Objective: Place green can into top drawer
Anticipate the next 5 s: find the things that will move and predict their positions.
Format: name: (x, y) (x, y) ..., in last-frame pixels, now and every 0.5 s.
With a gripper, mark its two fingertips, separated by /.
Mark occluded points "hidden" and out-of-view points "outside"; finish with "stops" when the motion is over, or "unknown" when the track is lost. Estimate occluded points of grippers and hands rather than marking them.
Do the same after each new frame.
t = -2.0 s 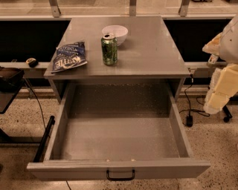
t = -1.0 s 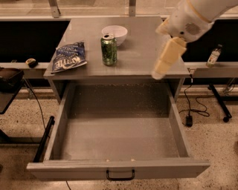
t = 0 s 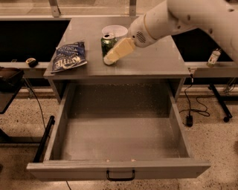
green can: (109, 50) (109, 50) (109, 50) (109, 50) (107, 51) (106, 51) (105, 52) (110, 54) stops
robot gripper: (106, 61)/(122, 27) (96, 56)/(115, 26) (87, 51)/(108, 25) (81, 46)/(103, 25) (84, 42)/(101, 27) (87, 39)/(98, 30) (87, 38)/(97, 30) (80, 46)/(104, 24) (83, 47)/(107, 25) (88, 50)/(111, 28) (90, 53)/(111, 33)

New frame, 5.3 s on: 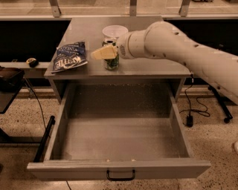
green can: (110, 54) (106, 53) (106, 52) (102, 33) (102, 35) (104, 49) (114, 78) (114, 91) (113, 105) (112, 114) (113, 113)
robot gripper: (92, 55)/(111, 36) (93, 53)/(103, 42) (96, 50)/(102, 43) (91, 30)/(98, 24) (91, 33)/(98, 27) (93, 46)/(100, 39) (103, 78)/(111, 68) (103, 92)/(111, 82) (104, 106)/(110, 96) (103, 116)/(109, 106) (104, 115)/(110, 105)

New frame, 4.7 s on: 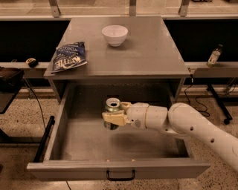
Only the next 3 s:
green can: (112, 114) (110, 114) (100, 117) (100, 117) (100, 117) (101, 118) (101, 119)
robot gripper: (103, 116)/(109, 105) (101, 117)/(106, 105) (92, 121)/(94, 108) (92, 121)/(94, 108) (92, 121)/(94, 108) (101, 130)/(106, 104) (111, 138)/(117, 99)

